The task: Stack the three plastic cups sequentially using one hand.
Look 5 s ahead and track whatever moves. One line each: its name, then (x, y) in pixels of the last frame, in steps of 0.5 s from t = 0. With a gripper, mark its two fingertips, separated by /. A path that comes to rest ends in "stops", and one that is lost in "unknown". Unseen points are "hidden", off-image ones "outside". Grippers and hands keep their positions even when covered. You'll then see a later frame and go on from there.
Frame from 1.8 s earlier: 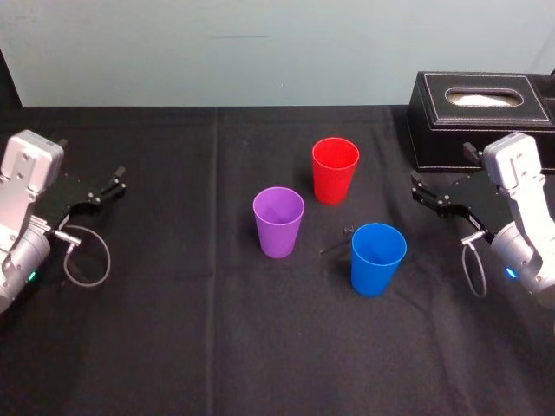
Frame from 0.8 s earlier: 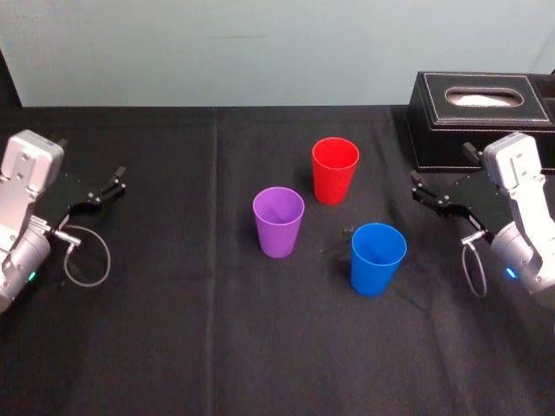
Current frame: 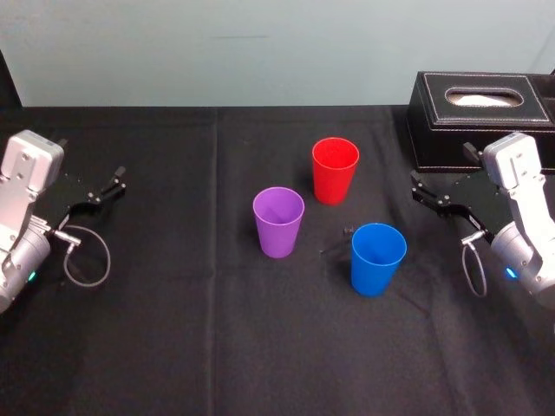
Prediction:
blue plastic cup: (377, 258) (377, 258) (377, 258) (377, 258) (377, 258) (377, 258) (377, 258) (377, 258) (377, 258) (377, 258) (379, 245)
robot's right gripper: (414, 170)/(463, 145) (414, 170)/(463, 145) (428, 170)/(478, 148) (438, 221)/(485, 195) (422, 263)/(465, 231) (395, 279)/(436, 243) (371, 272)/(413, 240) (355, 259)/(398, 228) (353, 257)/(396, 229) (353, 257)/(395, 229) (357, 241)/(391, 218)

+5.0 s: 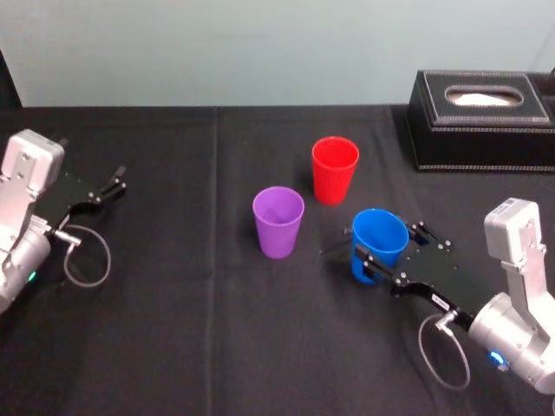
blue plastic cup: (379, 245) (380, 163) (372, 146) (366, 133) (352, 123) (341, 111) (339, 116) (338, 123) (338, 131) (338, 140) (339, 148)
robot's right gripper: (357, 241)/(391, 218) (356, 159)/(392, 135) (348, 138)/(385, 116) (344, 124)/(380, 103) (330, 113)/(365, 94) (319, 102)/(354, 86) (319, 107)/(352, 91) (318, 112)/(352, 96) (322, 117)/(356, 102) (320, 128)/(353, 113) (320, 139)/(353, 124)

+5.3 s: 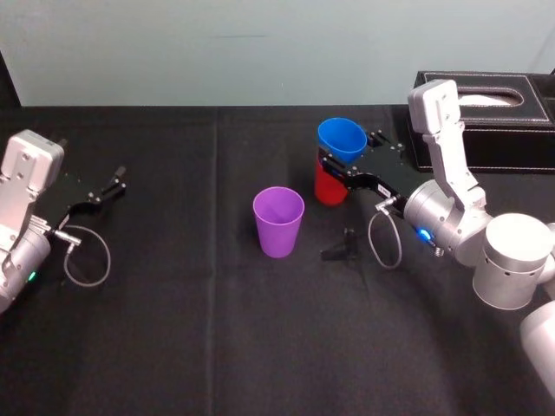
blue plastic cup: (339, 153) (339, 153) (335, 164) stops
robot's right gripper: (322, 144)/(354, 129) (320, 144)/(355, 128) (316, 146)/(360, 126) (327, 145)/(372, 123) (332, 208)/(375, 178) (309, 245)/(349, 210) (286, 242)/(325, 208) (271, 229)/(310, 196) (259, 224)/(299, 193) (252, 221)/(291, 191) (244, 220)/(284, 190)

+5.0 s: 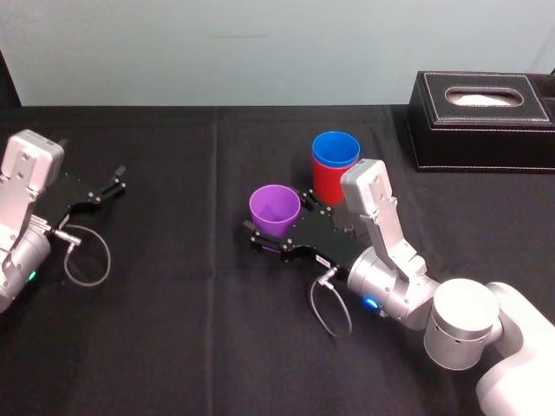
purple plastic cup: (275, 218) (273, 219) (273, 220) (277, 206) (300, 166) (328, 120) (344, 107) (344, 117) (341, 125) (341, 132) (337, 142)
robot's right gripper: (244, 220)/(284, 190) (247, 217)/(282, 191) (250, 216)/(279, 194) (253, 210)/(283, 187) (265, 149)/(296, 125) (298, 100)/(331, 79) (323, 97)/(355, 79) (319, 108)/(351, 91) (318, 118)/(350, 101) (319, 123)/(350, 107) (315, 132)/(346, 116)

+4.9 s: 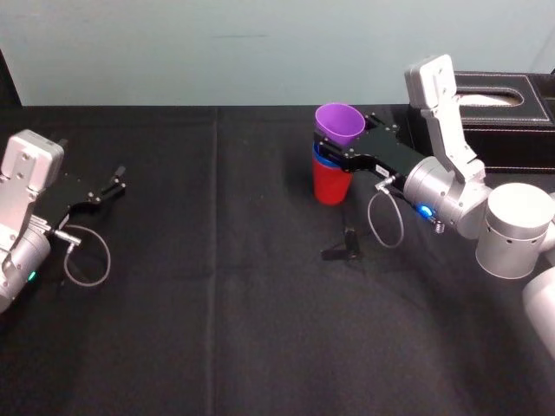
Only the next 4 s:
purple plastic cup: (338, 140) (333, 151) (334, 151) (336, 156) stops
robot's right gripper: (317, 129)/(348, 113) (311, 141)/(341, 125) (311, 142)/(342, 125) (307, 144)/(348, 122) (322, 125)/(367, 103) (375, 139)/(427, 124) (393, 173)/(446, 162) (390, 179)/(441, 167) (389, 179)/(441, 167)

